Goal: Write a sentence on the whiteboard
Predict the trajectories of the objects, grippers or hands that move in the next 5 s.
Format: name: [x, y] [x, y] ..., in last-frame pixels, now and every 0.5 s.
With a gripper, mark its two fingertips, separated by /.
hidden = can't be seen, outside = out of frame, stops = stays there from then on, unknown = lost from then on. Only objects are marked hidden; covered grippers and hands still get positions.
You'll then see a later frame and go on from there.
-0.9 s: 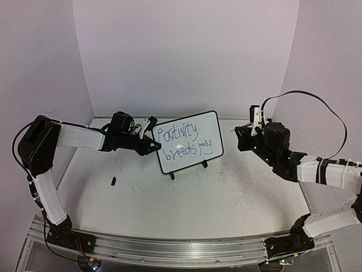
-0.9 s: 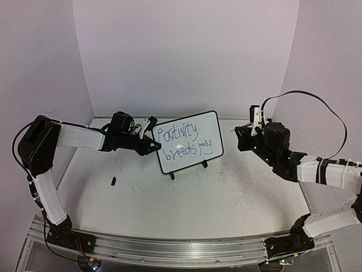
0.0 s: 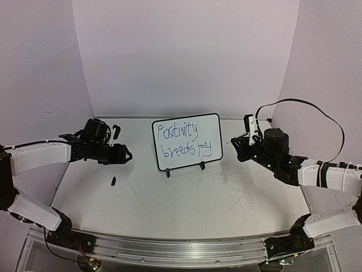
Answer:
white marker pen: [239, 137] [237, 137] [237, 136] [232, 133] [209, 138] [185, 144] [182, 146] [178, 147] [175, 147] [175, 145] [176, 149]
dark marker cap: [114, 181] [114, 181] [114, 182] hidden hidden [162, 167] stops
left gripper: [131, 159]/[132, 155] [120, 176]/[123, 172] [116, 181]/[119, 178] [124, 182]/[126, 179] [144, 175]/[144, 172] [163, 168]/[162, 165] stops
right gripper: [231, 142]/[232, 139] [229, 142]/[230, 139] [229, 141]/[230, 138] [224, 138]/[225, 135] [201, 146]/[202, 143] [177, 154]/[178, 151] [174, 155]/[174, 152] [170, 156]/[170, 153] [168, 156]/[168, 153] [167, 154]/[168, 151] [169, 157]/[169, 154]

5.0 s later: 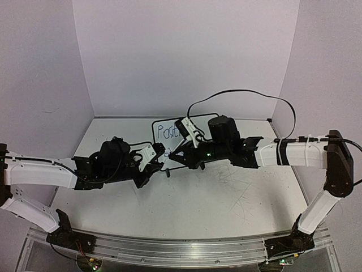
white marker pen: [176, 149] [179, 145] [177, 148] [175, 149] [172, 151] [169, 148] [168, 160] [166, 154] [128, 154] hidden hidden
dark marker cap: [161, 165] [161, 165] [161, 165] [161, 165] [160, 166] [158, 162] [159, 174] [158, 168] [131, 172] hidden hidden
left gripper: [162, 166]/[161, 163] [162, 166]/[161, 163] [162, 166]/[161, 163] [162, 166]/[161, 163] [161, 167]/[160, 164] [159, 163]/[158, 160] [161, 176]/[159, 173] [159, 171]/[158, 168] [133, 175]/[130, 172] [134, 194]/[130, 192] [133, 156]/[129, 153]
right gripper: [169, 158]/[169, 155] [171, 153]/[172, 150] [169, 156]/[170, 153] [167, 158]/[167, 155] [164, 160]/[165, 158] [161, 158]/[162, 155] [161, 171]/[162, 168] [166, 171]/[165, 165] [192, 134]/[192, 130] [226, 112]/[226, 108] [243, 106]/[243, 102]

